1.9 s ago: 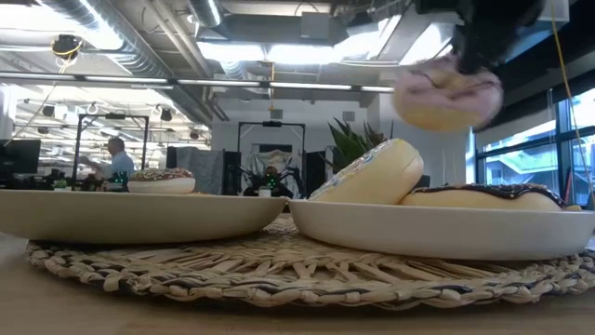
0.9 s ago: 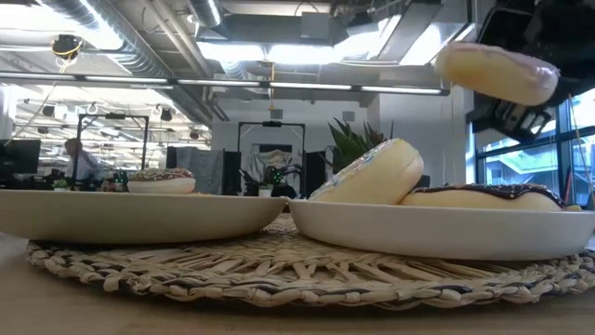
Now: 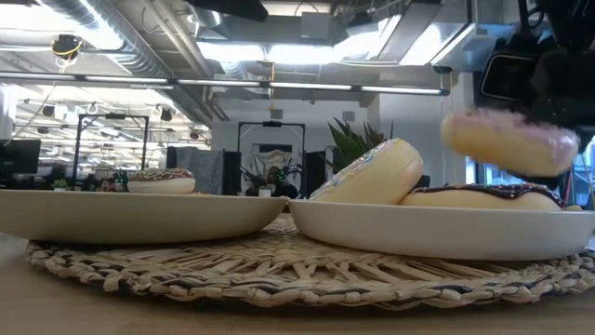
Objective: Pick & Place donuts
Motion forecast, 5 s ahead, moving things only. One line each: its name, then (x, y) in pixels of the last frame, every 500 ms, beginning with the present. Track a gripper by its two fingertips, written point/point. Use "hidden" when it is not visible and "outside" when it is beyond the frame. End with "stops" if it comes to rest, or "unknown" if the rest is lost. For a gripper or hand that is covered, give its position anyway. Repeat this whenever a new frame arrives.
pink frosted donut: (509, 142) (503, 165) (501, 167) (499, 170) (497, 172) stops
robot's left gripper: (252, 12)/(264, 17) (252, 12)/(264, 17) (252, 13)/(264, 17) (252, 13)/(265, 17) (252, 13)/(265, 17) (253, 14)/(266, 17) (253, 14)/(265, 17) (255, 21)/(265, 11) (198, 62)/(200, 42) (173, 66)/(166, 46) (163, 73)/(152, 54)
robot's right gripper: (524, 135)/(521, 141) (516, 167)/(513, 172) (521, 164)/(512, 183) (532, 186)/(519, 210) (517, 180)/(505, 203) (509, 183)/(495, 204) (491, 184)/(479, 202) (433, 112)/(428, 125) (458, 90)/(449, 102) (462, 97)/(454, 108) (461, 91)/(454, 102)

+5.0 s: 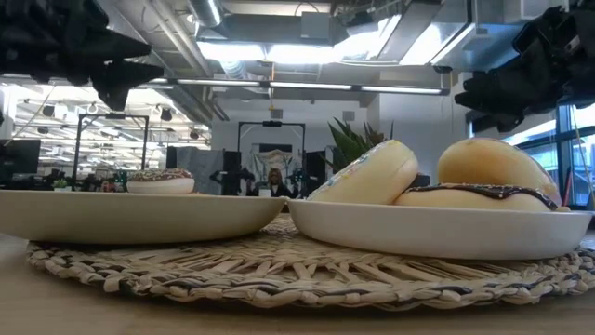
robot's left gripper: (163, 73)/(152, 54) (163, 83)/(155, 67) (156, 75)/(147, 59) (155, 85)/(147, 68) stops
robot's right gripper: (461, 91)/(454, 102) (464, 86)/(458, 97) (475, 83)/(468, 93) (474, 78)/(468, 87) stops

